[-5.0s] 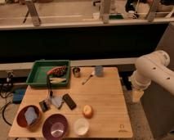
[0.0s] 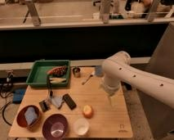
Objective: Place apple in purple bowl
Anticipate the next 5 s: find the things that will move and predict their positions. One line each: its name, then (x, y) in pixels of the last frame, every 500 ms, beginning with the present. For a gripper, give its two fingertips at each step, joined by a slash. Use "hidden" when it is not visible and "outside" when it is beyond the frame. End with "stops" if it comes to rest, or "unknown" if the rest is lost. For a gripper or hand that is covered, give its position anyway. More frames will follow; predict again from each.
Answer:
robot gripper: (103, 95)/(111, 106) (101, 97)/(110, 107) (99, 98)/(108, 108) (97, 99)/(106, 108) (95, 101)/(104, 109) (93, 102)/(102, 110) (92, 103)/(100, 111) (90, 104)/(98, 111) (88, 106)/(96, 112) (86, 107)/(94, 113) (84, 108)/(92, 114)

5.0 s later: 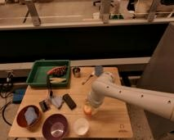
red-yellow apple: (88, 110) (85, 111) (82, 112) (78, 113) (75, 114) (72, 115) (69, 116) (66, 117) (63, 118) (59, 119) (56, 120)
robot gripper: (84, 108)/(92, 114) (81, 109)/(89, 114) (77, 111)/(86, 115) (74, 112)/(83, 116) (71, 113)/(80, 117) (68, 114)/(77, 118) (64, 115)/(74, 118) (61, 116)/(71, 119) (58, 117)/(68, 120) (55, 118)/(65, 121) (51, 119)/(62, 121)

